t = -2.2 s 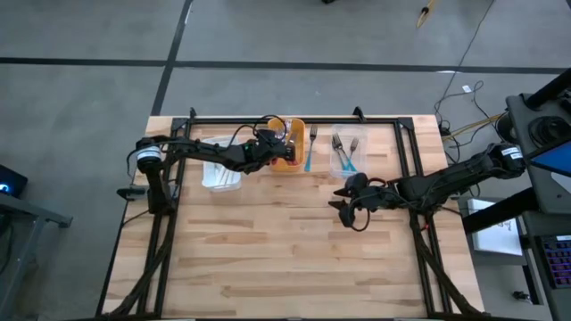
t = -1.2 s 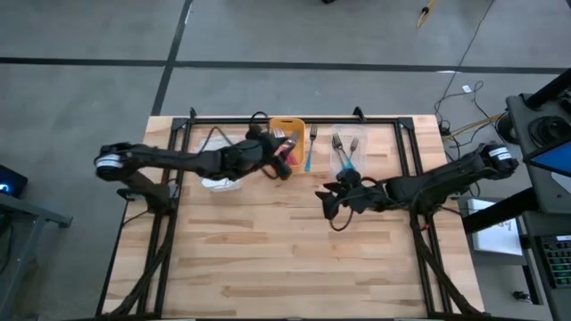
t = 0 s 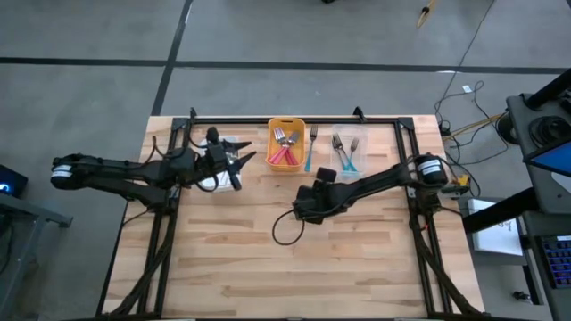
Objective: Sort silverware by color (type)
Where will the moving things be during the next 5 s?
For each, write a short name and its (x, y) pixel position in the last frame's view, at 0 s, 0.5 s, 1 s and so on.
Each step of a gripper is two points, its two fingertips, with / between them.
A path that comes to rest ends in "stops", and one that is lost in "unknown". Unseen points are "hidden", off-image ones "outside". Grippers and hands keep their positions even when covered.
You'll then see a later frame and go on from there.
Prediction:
blue-handled fork: (310, 149) (310, 149) (310, 149) (310, 149) (309, 148) (309, 150) (310, 152) (307, 157) (306, 172) (313, 192) (323, 206)
robot's right gripper: (313, 193)/(315, 186) (309, 179)/(309, 179) (307, 164)/(307, 164) (306, 167)/(306, 167) (307, 171)/(307, 171) (302, 173)/(302, 173) (304, 172)/(304, 172) (303, 180)/(303, 180) (305, 197)/(305, 197) (315, 219)/(315, 219) (329, 232)/(329, 232)

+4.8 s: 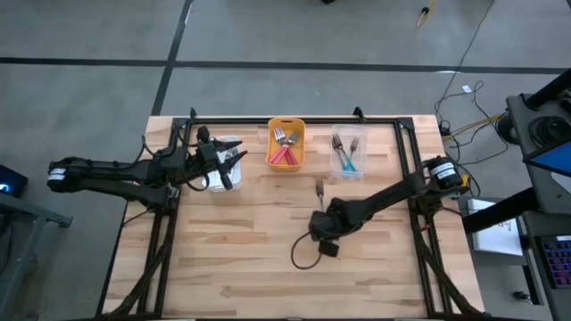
robot's right gripper: (326, 230)/(326, 230) (329, 235)/(329, 235) (318, 222)/(320, 220) (322, 207)/(325, 206) (320, 200)/(327, 199) (296, 195)/(303, 193) (322, 196)/(329, 193) (319, 196)/(326, 193) (320, 206)/(327, 204) (321, 206)/(322, 205) (317, 203)/(318, 203)

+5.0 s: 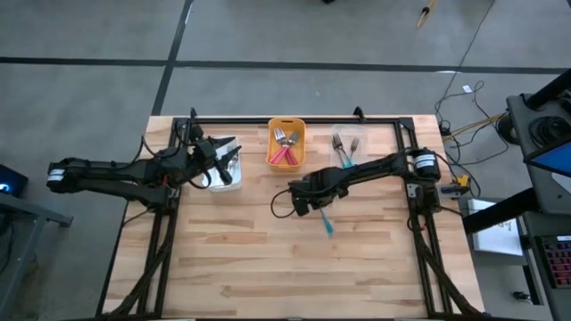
blue-handled fork: (320, 209) (327, 182) (356, 150) (351, 151) stops
robot's left gripper: (236, 138)/(240, 145) (236, 138)/(240, 145) (236, 138)/(240, 145) (236, 138)/(240, 145) (235, 138)/(240, 145) (240, 176)/(243, 182) (228, 195)/(229, 202) (214, 161)/(214, 162) (217, 160)/(217, 160) stops
robot's right gripper: (317, 203)/(318, 203) (321, 176)/(322, 176) (351, 146)/(351, 146) (347, 149)/(348, 149) (347, 144)/(351, 142) (342, 169)/(346, 166) (347, 205)/(346, 201) (362, 182)/(362, 178) (363, 186)/(363, 182) (358, 184)/(359, 180) (358, 184)/(359, 180)

